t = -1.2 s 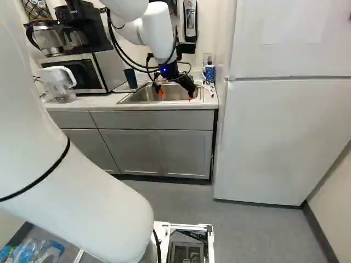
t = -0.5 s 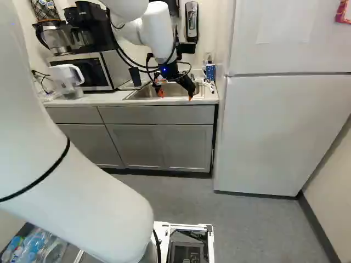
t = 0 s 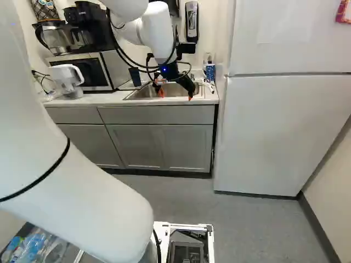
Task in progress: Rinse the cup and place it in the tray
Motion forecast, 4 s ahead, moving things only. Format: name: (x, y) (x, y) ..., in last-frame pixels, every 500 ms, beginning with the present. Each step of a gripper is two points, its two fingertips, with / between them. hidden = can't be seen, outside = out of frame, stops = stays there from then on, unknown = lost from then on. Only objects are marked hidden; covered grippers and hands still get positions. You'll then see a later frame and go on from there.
robot gripper: (162, 98)/(190, 100) (162, 98)/(190, 101) (163, 100)/(189, 102) (162, 103)/(188, 106) (161, 106)/(186, 109) (159, 110)/(184, 112) (156, 114)/(180, 116) (153, 119)/(177, 120) (150, 124)/(174, 125)

